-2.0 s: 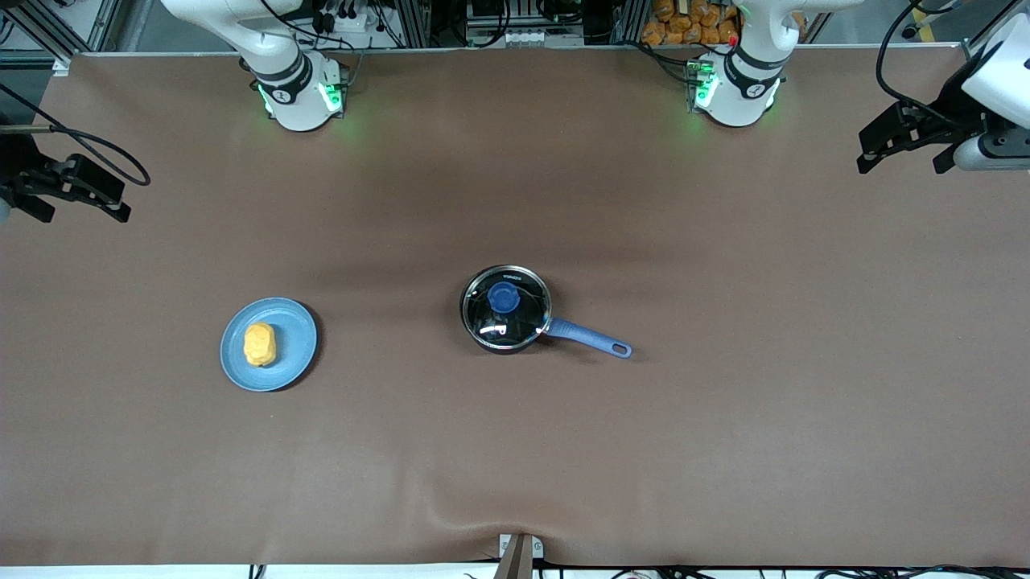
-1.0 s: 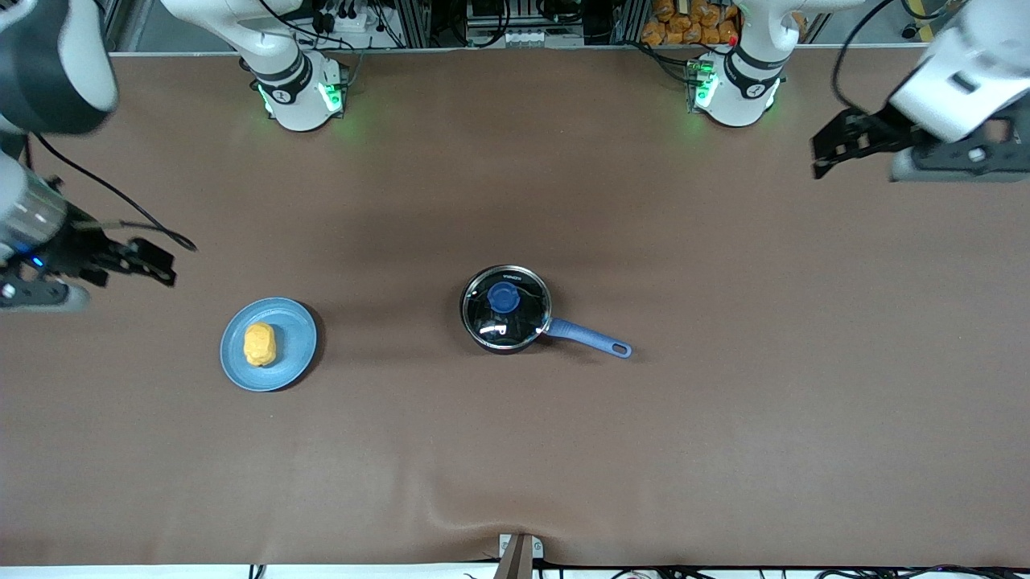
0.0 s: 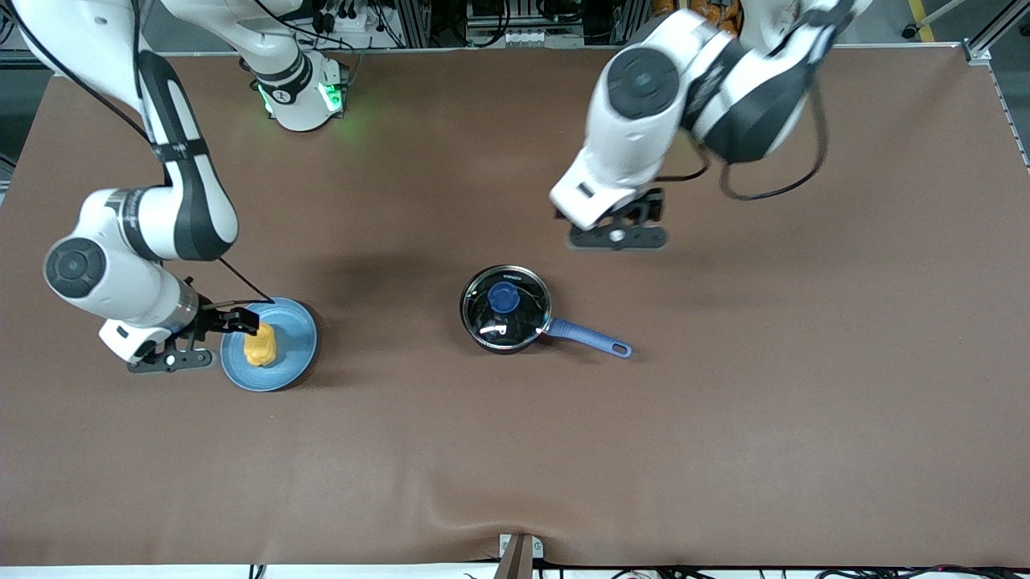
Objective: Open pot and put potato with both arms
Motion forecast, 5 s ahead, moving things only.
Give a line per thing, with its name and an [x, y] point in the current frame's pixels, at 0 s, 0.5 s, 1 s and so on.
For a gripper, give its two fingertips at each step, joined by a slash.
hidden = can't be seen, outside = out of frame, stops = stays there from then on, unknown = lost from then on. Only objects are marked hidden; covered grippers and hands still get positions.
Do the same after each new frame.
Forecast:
yellow potato: [259, 344] [259, 344] [259, 344] [259, 344] [260, 352] [277, 348] [362, 330] [438, 309] hidden hidden hidden
glass lid with blue knob: [505, 307] [505, 307] [505, 307] [505, 307] [509, 307] [528, 309] [603, 318] [709, 330] [769, 335] [780, 344] [765, 346]
robot's left gripper: [573, 224]/[628, 225] [508, 262]/[557, 257] [483, 297]/[530, 289] [479, 306]/[524, 295] [488, 308]/[520, 298] [506, 307]/[532, 298] [590, 311]/[621, 303] [701, 336]/[732, 332] [755, 341]/[782, 341] [772, 342]/[795, 346] [759, 342]/[779, 347]
robot's right gripper: [204, 336]/[252, 331] [227, 344]/[271, 339] [236, 345]/[279, 341] [249, 346]/[275, 343] [245, 354]/[271, 351] [262, 347]/[291, 345] [356, 322]/[384, 323] [444, 299]/[473, 302] [483, 301]/[510, 303] [487, 308]/[513, 310] [490, 315]/[515, 317]

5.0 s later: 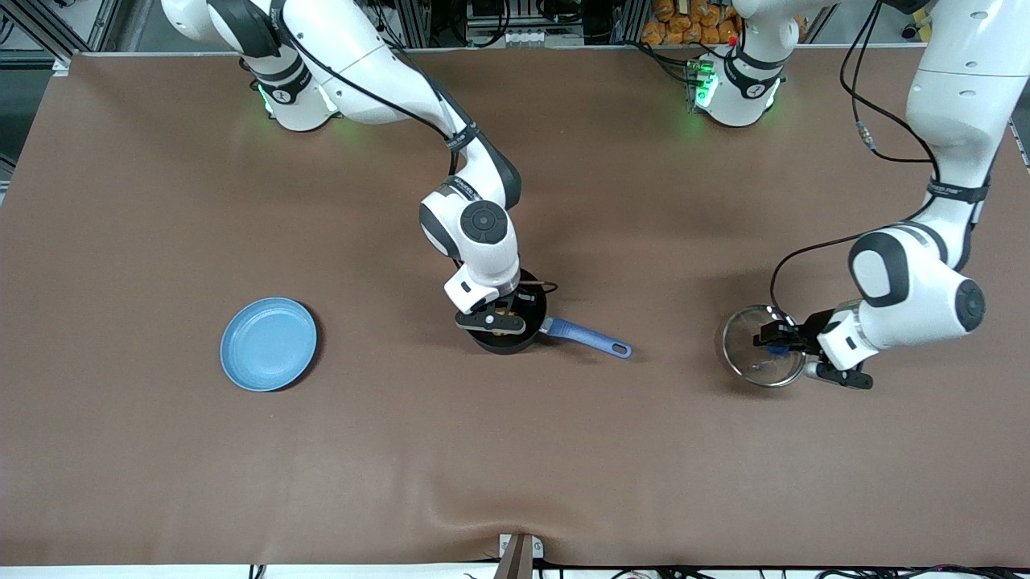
glass lid with blue knob: [764, 346] [744, 344] [727, 344] [713, 344] stops
robot's left gripper: [757, 342]/[777, 348] [736, 341]/[756, 346] [696, 343]/[732, 346] [734, 318]/[779, 322] [781, 269]/[838, 271] [830, 219]/[892, 221] [854, 194]/[926, 193] [878, 186]/[948, 185] [879, 182]/[955, 181] [867, 162]/[939, 160] [848, 157]/[918, 155]
robot's right gripper: [490, 315]/[515, 317] [488, 313]/[529, 317] [482, 305]/[526, 310] [417, 296]/[467, 305] [261, 289]/[321, 296] [125, 269]/[189, 271] [19, 245]/[89, 244] [9, 241]/[79, 240] [8, 239]/[79, 238] [8, 239]/[79, 237] [19, 240]/[90, 238]

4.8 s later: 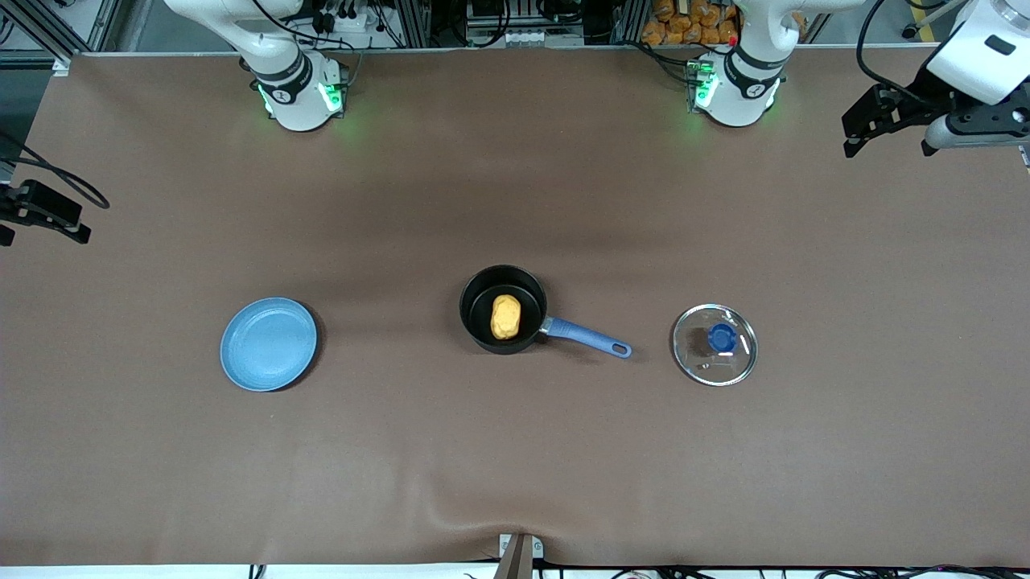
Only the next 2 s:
robot's left gripper: [849, 154]/[920, 151] [867, 165]/[936, 160] [858, 166]/[928, 161] stops

